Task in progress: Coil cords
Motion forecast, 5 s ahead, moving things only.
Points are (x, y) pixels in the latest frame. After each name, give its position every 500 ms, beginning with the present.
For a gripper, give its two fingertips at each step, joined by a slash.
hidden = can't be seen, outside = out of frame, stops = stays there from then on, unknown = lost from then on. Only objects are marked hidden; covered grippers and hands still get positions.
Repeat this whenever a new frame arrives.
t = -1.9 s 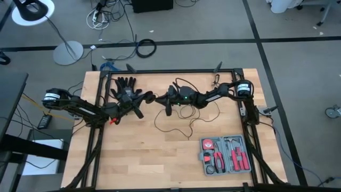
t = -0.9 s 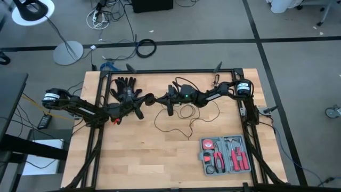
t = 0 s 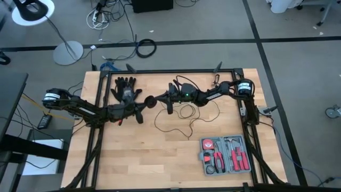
round black cord spool: (150, 102) (150, 101) (150, 99) (149, 97) (148, 96) (150, 98) (151, 100) (152, 100) (154, 99) (155, 98) (156, 96)
robot's left gripper: (148, 104)/(148, 104) (147, 102)/(147, 102) (146, 99)/(146, 99) (145, 97)/(145, 97) (144, 95)/(144, 95) (145, 97)/(145, 97) (147, 100)/(147, 100) (146, 99)/(146, 99) (148, 100)/(148, 100) (152, 96)/(152, 96) (153, 93)/(153, 93)
robot's right gripper: (155, 98)/(155, 98) (155, 100)/(155, 100) (157, 100)/(157, 99) (173, 95)/(173, 95) (190, 101)/(190, 101) (190, 102)/(190, 102) (189, 106)/(189, 106) (187, 103)/(187, 103) (176, 108)/(176, 108) (169, 109)/(169, 107) (169, 108)/(169, 106)

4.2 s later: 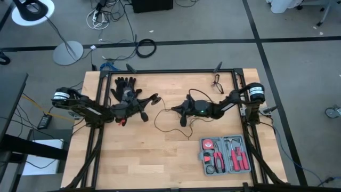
round black cord spool: (155, 99) (156, 97) (156, 95) (157, 93) (160, 93) (162, 94) (164, 97) (166, 99) (153, 95) stops
robot's left gripper: (151, 98)/(151, 98) (152, 94)/(152, 94) (153, 92)/(153, 92) (153, 92)/(153, 92) (153, 92)/(153, 92) (161, 93)/(161, 93) (161, 97)/(161, 97) (162, 98)/(162, 98) (150, 95)/(150, 95) stops
robot's right gripper: (171, 108)/(171, 108) (169, 109)/(169, 107) (169, 106)/(170, 104) (166, 103)/(166, 102) (165, 102)/(165, 102) (160, 105)/(160, 105) (162, 101)/(162, 101) (173, 96)/(173, 96) (172, 102)/(172, 102) (177, 102)/(177, 102) (171, 104)/(172, 104)

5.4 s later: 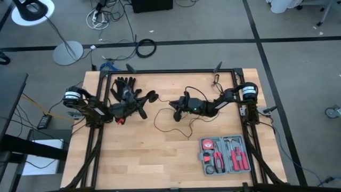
round black cord spool: (153, 97) (154, 98) (154, 98) (156, 98) (157, 98) (160, 99) (160, 100) (162, 103) (163, 106) (164, 103) (165, 100)
robot's left gripper: (149, 96)/(149, 96) (150, 97)/(150, 97) (150, 97)/(150, 97) (152, 97)/(152, 97) (152, 98)/(152, 98) (155, 98)/(155, 98) (156, 100)/(156, 100) (158, 103)/(158, 103) (159, 105)/(159, 105) (159, 102)/(159, 102) (157, 95)/(157, 95)
robot's right gripper: (169, 104)/(170, 102) (169, 103)/(170, 101) (169, 102)/(170, 101) (169, 103)/(170, 101) (169, 101)/(169, 101) (159, 106)/(159, 106) (158, 100)/(158, 100) (161, 95)/(161, 95) (161, 89)/(161, 89) (173, 86)/(173, 86) (167, 104)/(167, 104)

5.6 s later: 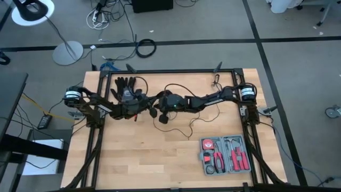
round black cord spool: (166, 96) (163, 96) (160, 96) (159, 94) (158, 93) (157, 90) stops
robot's left gripper: (158, 96)/(158, 96) (158, 101)/(158, 101) (156, 97)/(156, 97) (154, 94)/(154, 94) (154, 92)/(154, 92) stops
robot's right gripper: (154, 107)/(154, 107) (165, 97)/(165, 97) (168, 100)/(168, 100) (168, 105)/(169, 104) (182, 101)/(182, 100) (171, 99)/(172, 97) (169, 100)/(170, 98) (168, 99)/(169, 97) (169, 99)/(170, 97) stops

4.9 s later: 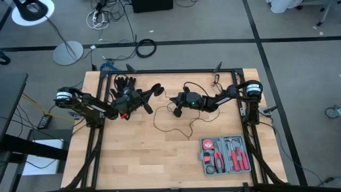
robot's right gripper: (170, 99)/(170, 99) (157, 106)/(157, 106) (150, 107)/(150, 107) (153, 111)/(153, 111) (158, 110)/(158, 110) (166, 113)/(167, 112) (175, 102)/(175, 101) (163, 104)/(164, 102) (161, 102)/(161, 101) (162, 98)/(162, 98) (154, 104)/(154, 104)

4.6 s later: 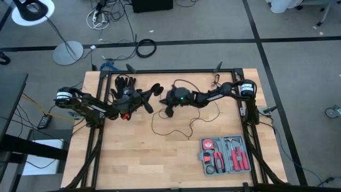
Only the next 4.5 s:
round black cord spool: (157, 90) (160, 94) (161, 98) (160, 97) (159, 97) (154, 97) (154, 100) (157, 102) (161, 102) (161, 103)
robot's left gripper: (153, 90)/(153, 90) (155, 93)/(155, 93) (157, 97)/(157, 97) (157, 98)/(157, 98) (155, 95)/(155, 95) (150, 94)/(150, 94) (150, 96)/(150, 96) (152, 99)/(152, 99) (157, 99)/(157, 99) (157, 101)/(157, 101)
robot's right gripper: (159, 102)/(159, 102) (156, 102)/(156, 102) (162, 99)/(162, 99) (165, 93)/(165, 93) (168, 100)/(168, 99) (173, 104)/(174, 102) (166, 100)/(167, 99) (164, 101)/(164, 99) (165, 104)/(165, 101) (165, 102)/(165, 102)

